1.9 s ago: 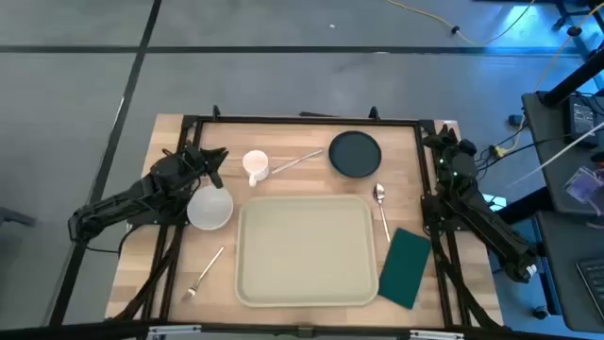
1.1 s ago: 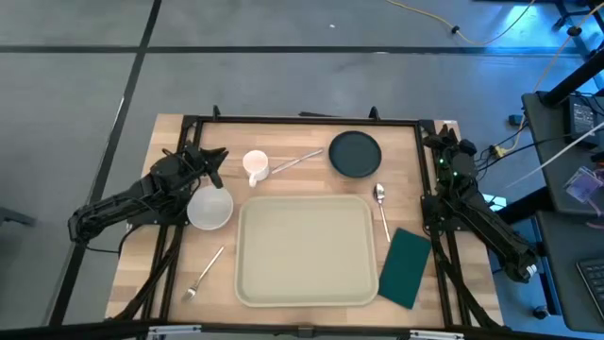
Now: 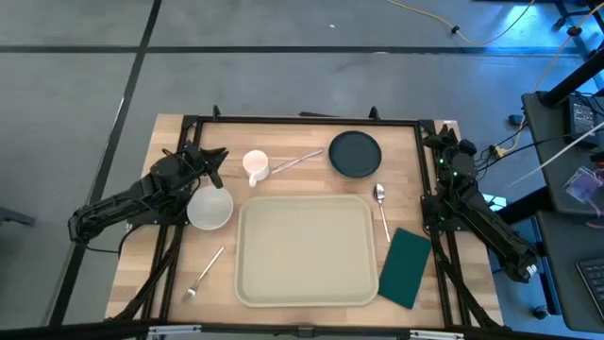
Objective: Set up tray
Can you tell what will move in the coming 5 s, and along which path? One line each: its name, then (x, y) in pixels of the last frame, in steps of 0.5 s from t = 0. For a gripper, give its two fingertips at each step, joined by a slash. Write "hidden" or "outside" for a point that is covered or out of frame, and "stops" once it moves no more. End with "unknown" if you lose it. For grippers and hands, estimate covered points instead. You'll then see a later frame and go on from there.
robot's left gripper: (227, 149)/(229, 152) (227, 149)/(229, 152) (227, 149)/(229, 152) (227, 149)/(229, 152) (227, 149)/(229, 152) (227, 149)/(229, 152) (227, 149)/(229, 152) (225, 142)/(228, 146) (224, 140)/(228, 150) (249, 135)/(254, 146) (252, 138)/(260, 145)
robot's right gripper: (445, 125)/(450, 128) (445, 125)/(450, 128) (445, 125)/(450, 128) (445, 125)/(450, 128) (445, 125)/(450, 128) (445, 125)/(450, 128) (445, 125)/(450, 128) (445, 125)/(450, 128) (445, 125)/(450, 128) (417, 124)/(422, 123) (389, 154)/(391, 149)

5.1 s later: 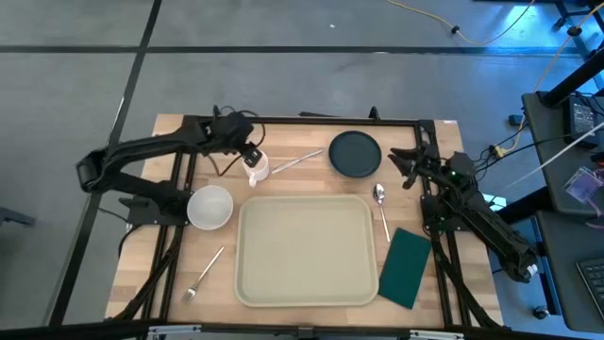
white mug: (256, 166) (256, 166) (257, 167) (260, 171) (265, 182) (264, 209) (261, 212) stops
robot's left gripper: (248, 139)/(255, 147) (249, 150)/(256, 156) (249, 154)/(255, 161) (252, 158)/(252, 158) (265, 172)/(265, 172) (263, 194)/(263, 194) (263, 197)/(263, 197) (264, 200)/(264, 201) (261, 199)/(261, 200) (261, 195)/(261, 200) (294, 163)/(294, 169)

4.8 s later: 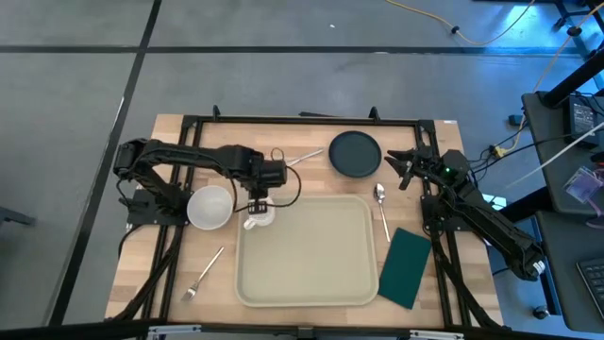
dark round plate: (355, 154) (355, 154) (355, 154) (355, 154) (354, 161) (353, 168) (334, 163) (321, 161) stops
robot's left gripper: (265, 185)/(266, 191) (319, 154)/(319, 162) (345, 162)/(343, 170) (350, 171)/(348, 178) (344, 166)/(342, 172) (339, 165)/(338, 171) (318, 165)/(317, 170) (304, 162)/(304, 166) (309, 166)/(307, 174) (305, 178)/(303, 186) (310, 175)/(308, 182)

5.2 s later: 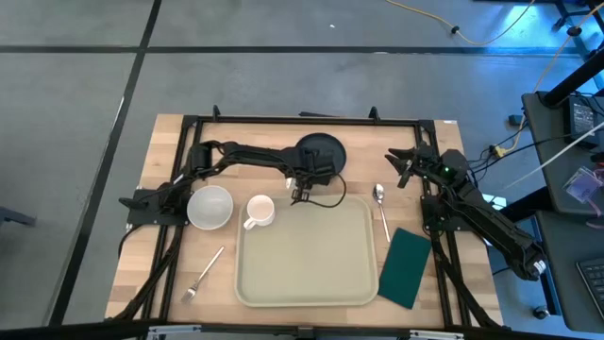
dark round plate: (320, 156) (319, 156) (317, 145) (322, 211) (302, 234) (286, 249) (283, 259) stops
robot's left gripper: (311, 174)/(309, 180) (310, 177)/(310, 177) (310, 172)/(310, 172) (307, 235)/(307, 236) (287, 259)/(287, 259) (273, 277)/(273, 277) (266, 287)/(266, 287) (266, 285)/(264, 288) (265, 281)/(262, 288) (252, 259)/(252, 264) (226, 230)/(230, 241)

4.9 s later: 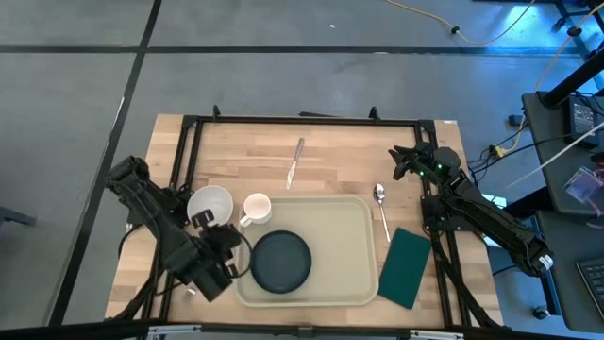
white bowl: (210, 208) (210, 208) (210, 208) (210, 208) (205, 207) (223, 216) (258, 232) (278, 244) (278, 249) (278, 255) (278, 257)
robot's left gripper: (227, 235)/(231, 243) (213, 224)/(221, 234) (214, 225)/(221, 234) (215, 224)/(221, 233) (214, 228)/(214, 229) (231, 232)/(231, 232) (275, 262)/(275, 262) (275, 272)/(275, 272) (272, 282)/(272, 282) stops

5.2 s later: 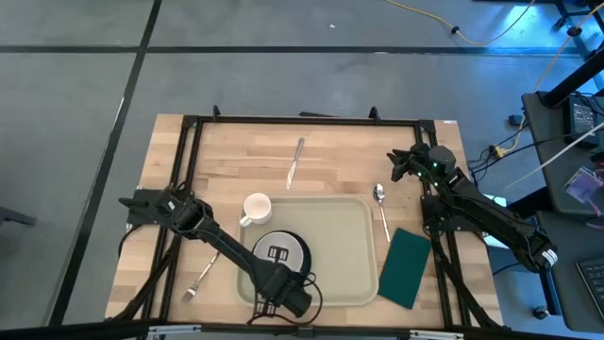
robot's left gripper: (273, 278)/(272, 281) (273, 276)/(271, 282) (274, 267)/(272, 275) (270, 228)/(271, 235) (243, 200)/(246, 206) (241, 202)/(242, 207) (255, 213)/(254, 218) (254, 219)/(252, 224) stops
robot's right gripper: (387, 154)/(392, 151) (387, 154)/(392, 151) (387, 154)/(392, 151) (381, 159)/(384, 155) (379, 163)/(381, 158) (385, 153)/(387, 147) (382, 196)/(386, 191) (404, 226)/(408, 220) (403, 233)/(408, 227) (397, 229)/(402, 222) (401, 233)/(406, 226)

